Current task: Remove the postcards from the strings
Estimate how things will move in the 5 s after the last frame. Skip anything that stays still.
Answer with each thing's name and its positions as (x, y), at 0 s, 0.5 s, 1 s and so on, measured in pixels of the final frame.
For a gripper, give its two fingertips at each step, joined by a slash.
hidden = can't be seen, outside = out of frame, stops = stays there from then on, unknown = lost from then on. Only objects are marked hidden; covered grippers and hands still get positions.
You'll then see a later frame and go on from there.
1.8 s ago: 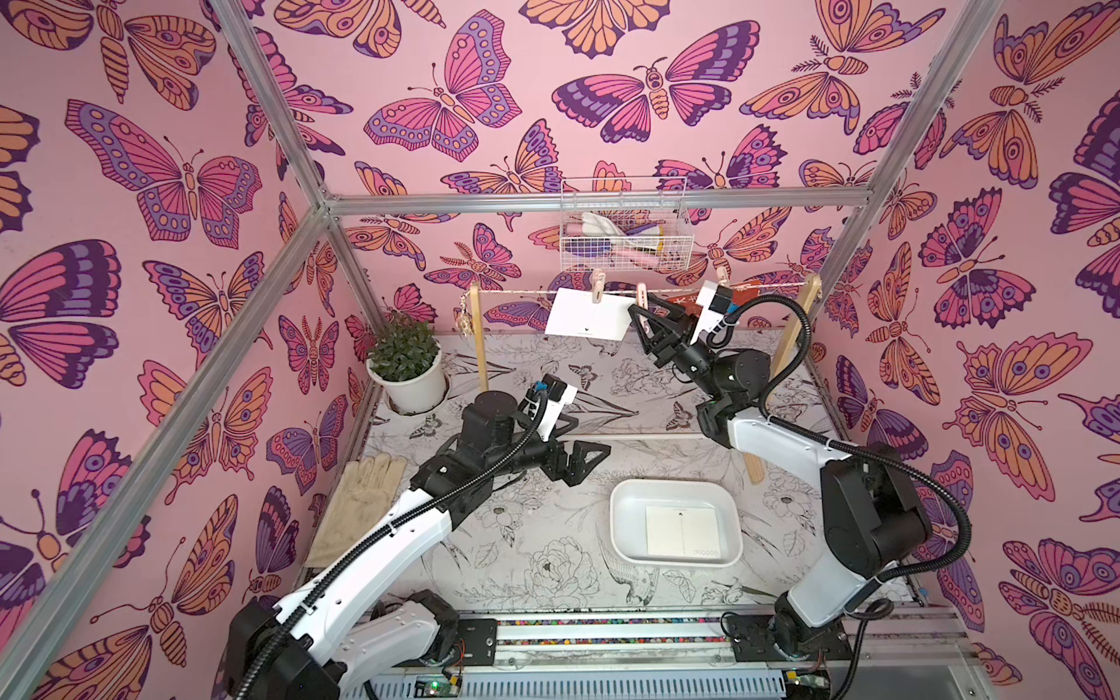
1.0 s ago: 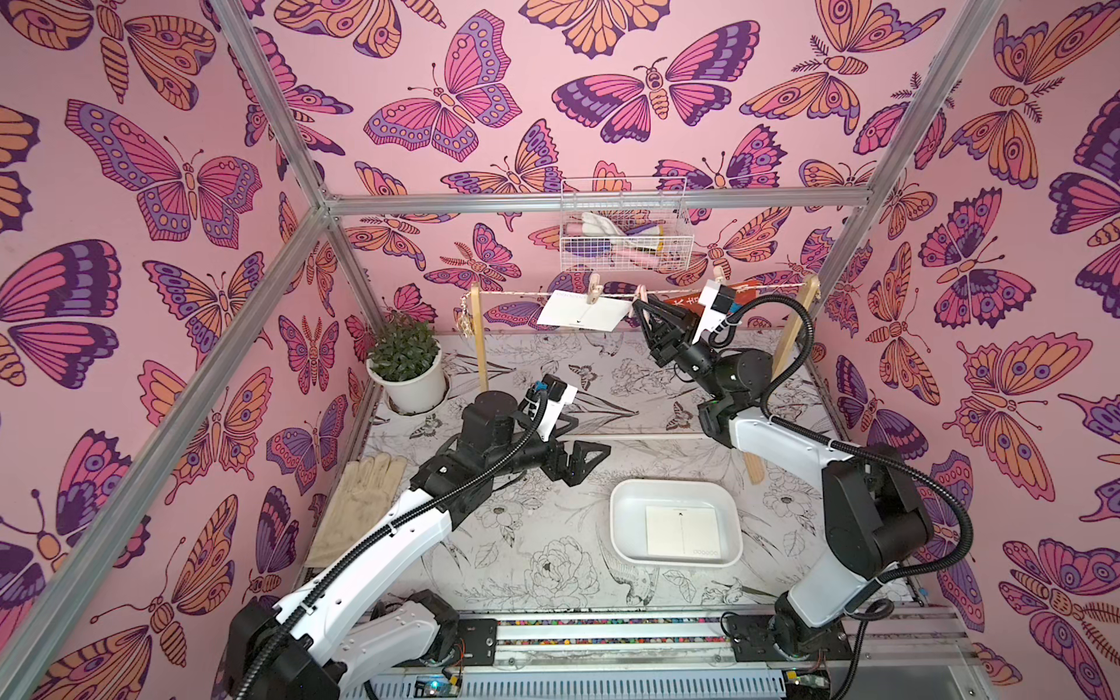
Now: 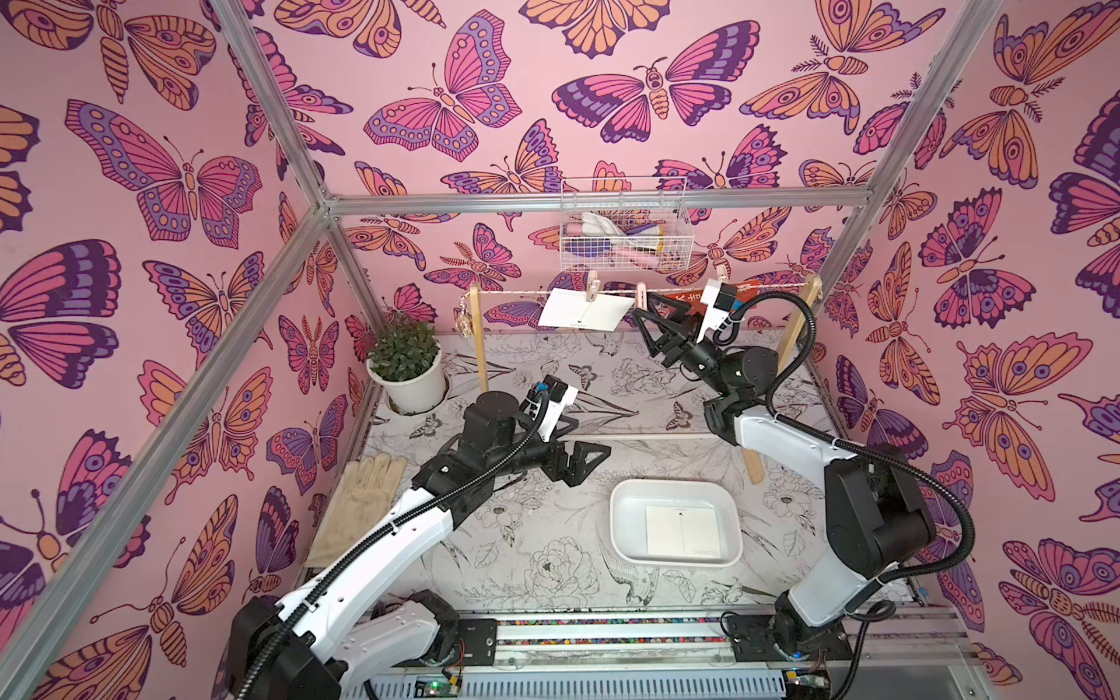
pink clothespin: (642, 296) (641, 294) (641, 295) (642, 295) (642, 296) (642, 296) (642, 296) (642, 306) (644, 320) (665, 394) (672, 478)
robot's left gripper: (578, 424)/(609, 450) (578, 424)/(610, 450) (579, 424)/(610, 450) (579, 424)/(610, 450) (579, 425)/(610, 451) (579, 425)/(610, 451) (579, 425)/(610, 451) (579, 425)/(610, 451) (579, 425)/(610, 450) (562, 412)/(595, 447) (538, 378)/(580, 414)
robot's right gripper: (634, 312)/(643, 295) (630, 302)/(637, 281) (623, 307)/(626, 290) (630, 311)/(632, 296) (632, 311)/(634, 298) (634, 308)/(635, 300) (633, 309)/(634, 301) (633, 321)/(634, 314) (637, 334)/(639, 326) (660, 406)/(665, 400) (670, 488)/(678, 486)

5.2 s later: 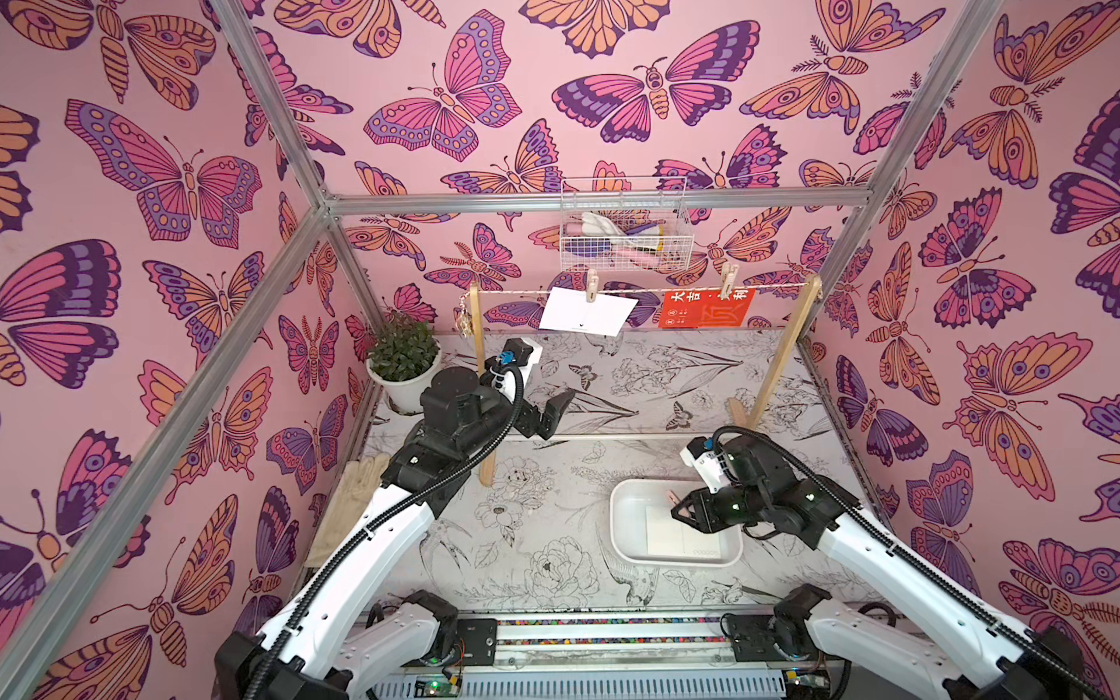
white postcard with text: (588, 313) (588, 313) (588, 313) (586, 312) (586, 314) (586, 315) (584, 314) (583, 313) (584, 313) (586, 315) (585, 397)
pink clothespin: (675, 502) (675, 522) (674, 541) stops
robot's left gripper: (532, 360)/(574, 391) (532, 351)/(570, 379) (531, 332)/(567, 359) (536, 317)/(567, 344) (549, 319)/(567, 338) (550, 319)/(567, 337) (545, 315)/(566, 336) (544, 308)/(568, 330) (548, 301)/(567, 320) (555, 306)/(565, 318) (556, 307)/(564, 316)
robot's right gripper: (673, 513)/(681, 511) (673, 521)/(694, 516) (656, 472)/(668, 457) (651, 433)/(659, 405) (644, 371)/(661, 339) (608, 312)/(628, 279) (579, 297)/(591, 266) (586, 289)/(599, 264) (577, 290)/(590, 268) (578, 280)/(585, 266) (583, 270)/(585, 266)

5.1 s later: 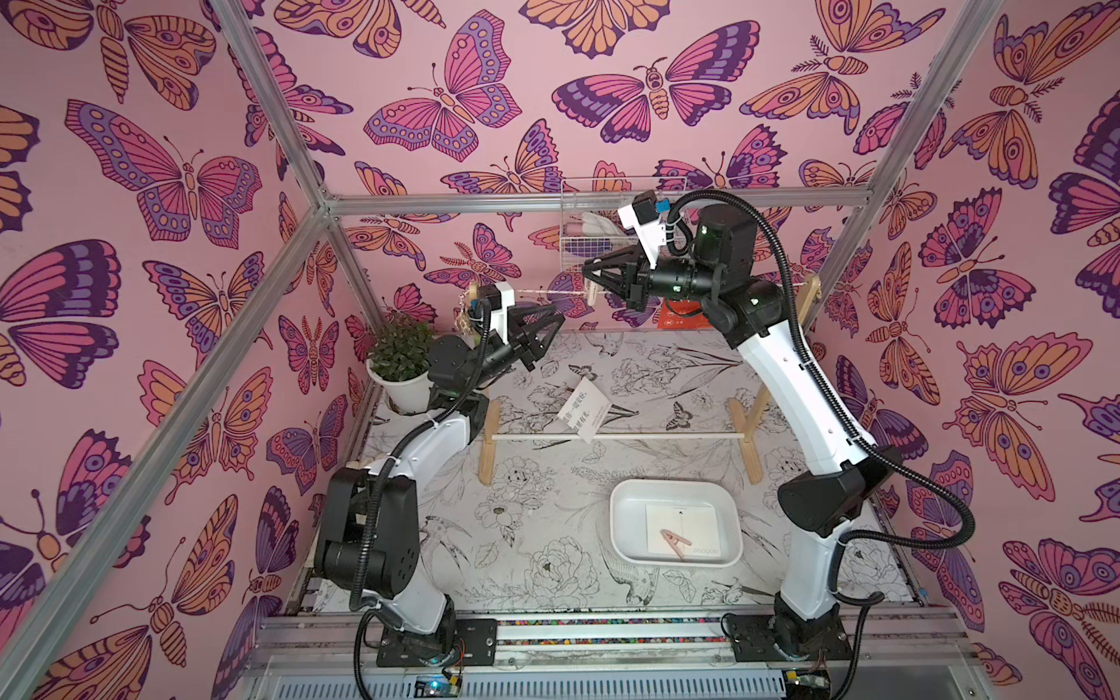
beige clothespin: (593, 289) (598, 282) (610, 292) hidden hidden hidden hidden hidden (644, 532) stops
robot's left gripper: (556, 307)/(564, 316) (552, 318)/(565, 335) (560, 329)/(581, 354) (575, 385)/(606, 406) (571, 449)/(599, 436) (576, 456)/(594, 433) (578, 440)/(594, 422) (582, 443)/(596, 426) (584, 445)/(593, 433) stops
robot's right gripper: (583, 270)/(585, 266) (590, 267)/(592, 263) (600, 264)/(603, 259) (651, 417)/(656, 412) (664, 478)/(669, 475) (663, 488)/(678, 480) (667, 485)/(677, 479) (665, 484)/(676, 478) (665, 488)/(676, 481) (661, 490)/(672, 483) (657, 494)/(668, 487)

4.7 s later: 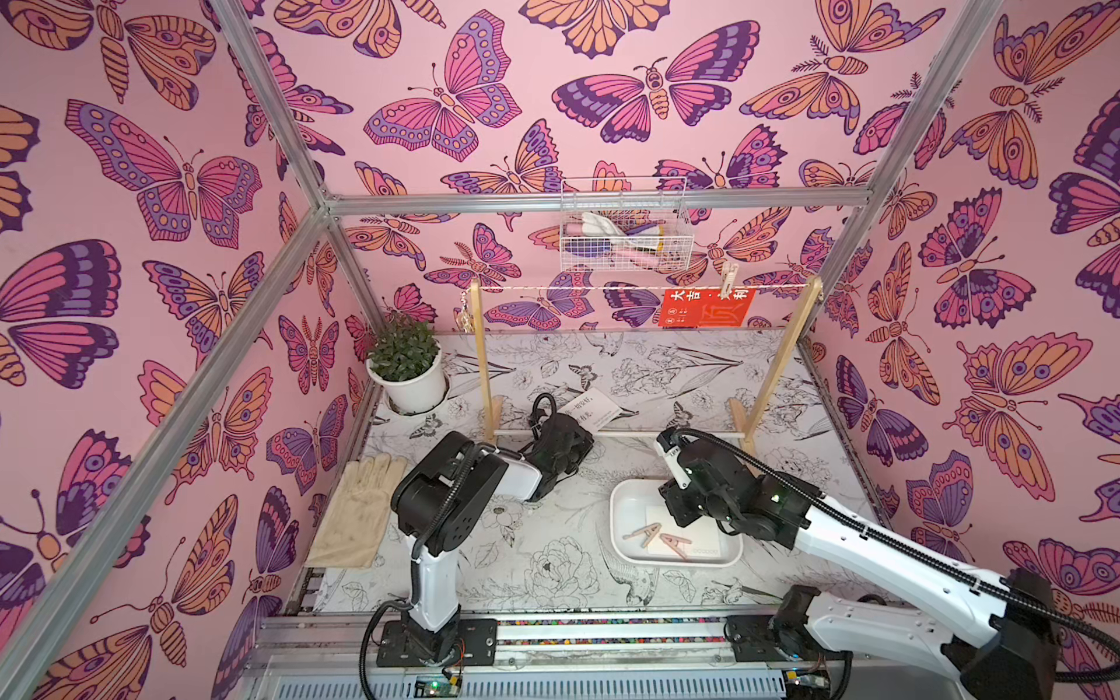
white postcard with text: (586, 415) (588, 418) (570, 458) (552, 497) (557, 515) stops
robot's left gripper: (589, 436)/(591, 434) (591, 443)/(591, 442) (571, 480)/(572, 480) (530, 537)/(531, 536) (508, 536)/(543, 517) (596, 480)/(627, 486) (619, 496)/(650, 498) stops
robot's right gripper: (660, 491)/(671, 485) (656, 494)/(667, 487) (665, 480)/(685, 471) (686, 494)/(716, 489) (682, 498)/(720, 494) (683, 520)/(727, 525) (678, 521)/(723, 532) (674, 518)/(720, 530) (673, 518)/(719, 526) (670, 514)/(716, 517) (655, 516)/(694, 518)

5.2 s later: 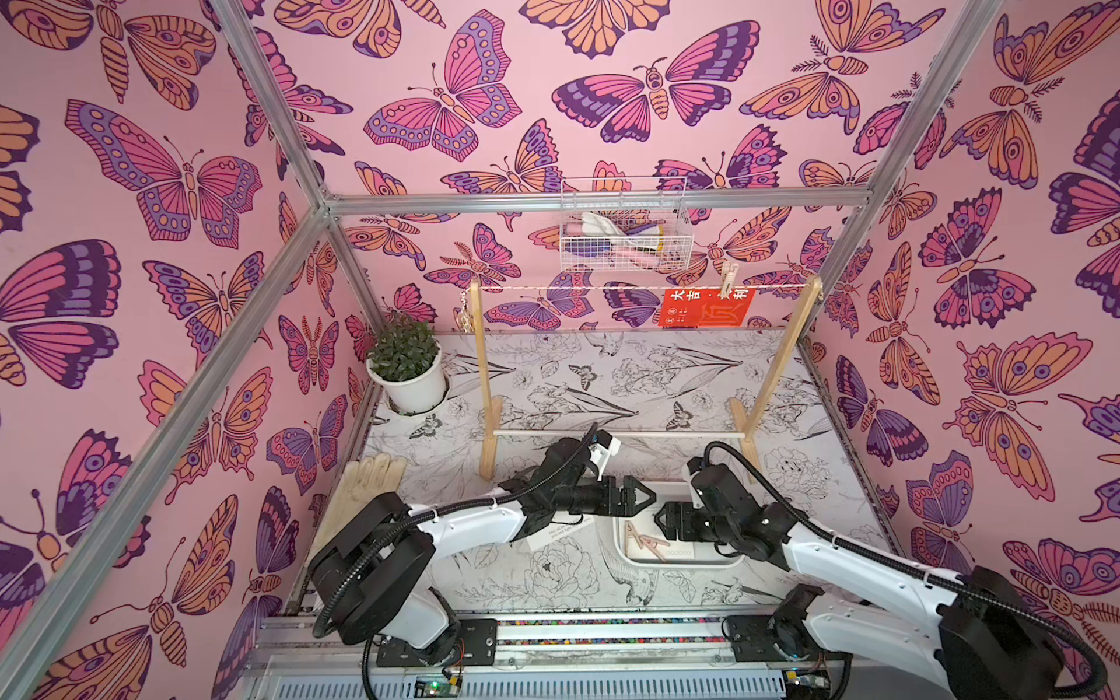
cream postcard: (661, 534) (657, 532) (653, 530) (656, 524) (665, 508) (635, 490) (556, 494) (537, 529) stops
robot's left gripper: (624, 497)/(655, 498) (625, 500)/(657, 501) (627, 499)/(659, 500) (629, 498)/(661, 499) (631, 479)/(662, 486) (573, 411)/(604, 426) (492, 406)/(536, 425) (491, 414)/(535, 431) (560, 370)/(592, 391) (636, 341)/(664, 370) (648, 307)/(670, 334)
robot's right gripper: (656, 519)/(689, 520) (662, 510)/(684, 511) (668, 507)/(682, 508) (669, 511)/(674, 511) (682, 494)/(683, 494) (679, 456)/(681, 456) (558, 470)/(559, 470) (548, 490)/(570, 485) (636, 421)/(660, 395) (738, 324)/(779, 309) (735, 281)/(768, 278)

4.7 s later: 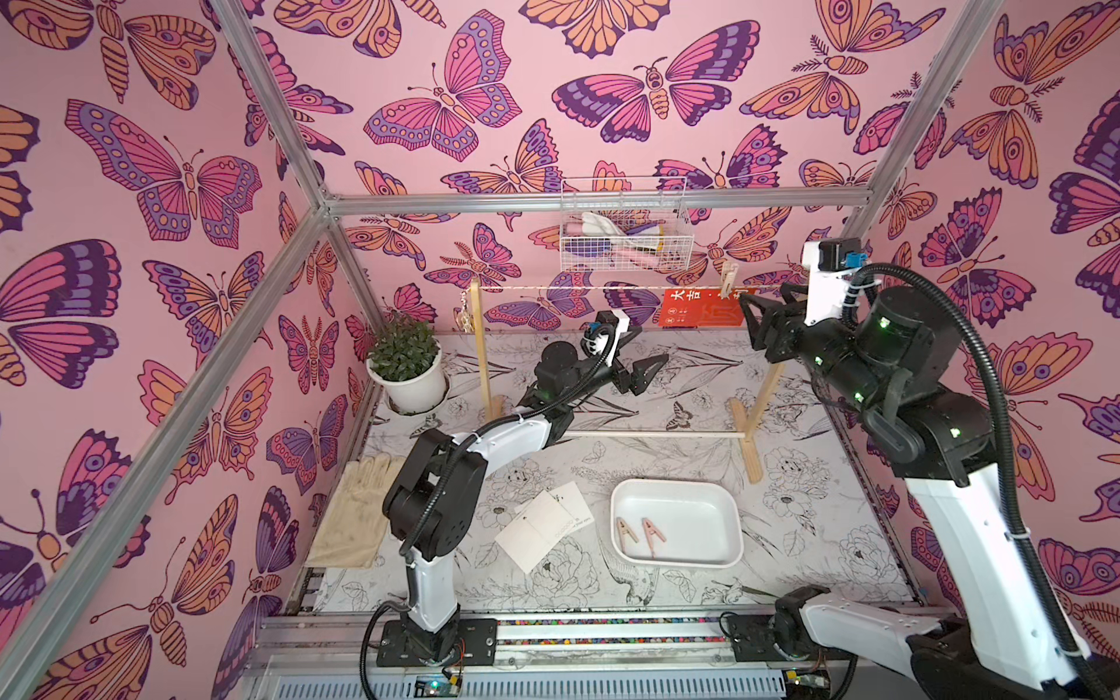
robot's left gripper: (643, 329)/(669, 357) (656, 300)/(673, 325) (669, 305)/(679, 322) (673, 310)/(678, 320) (673, 310)/(678, 320) (672, 308)/(679, 322) (672, 310)/(686, 340) (686, 312)/(701, 340) (698, 317)/(700, 319) (693, 308)/(694, 309) (688, 308)/(688, 309)
robot's right gripper: (742, 296)/(781, 288) (732, 273)/(763, 268) (730, 266)/(760, 259) (713, 268)/(739, 258) (708, 267)/(725, 258) (711, 267)/(721, 261) (713, 265)/(720, 261) (715, 264)/(723, 260) (709, 269)/(728, 259) (713, 269)/(742, 247) (707, 274)/(731, 247)

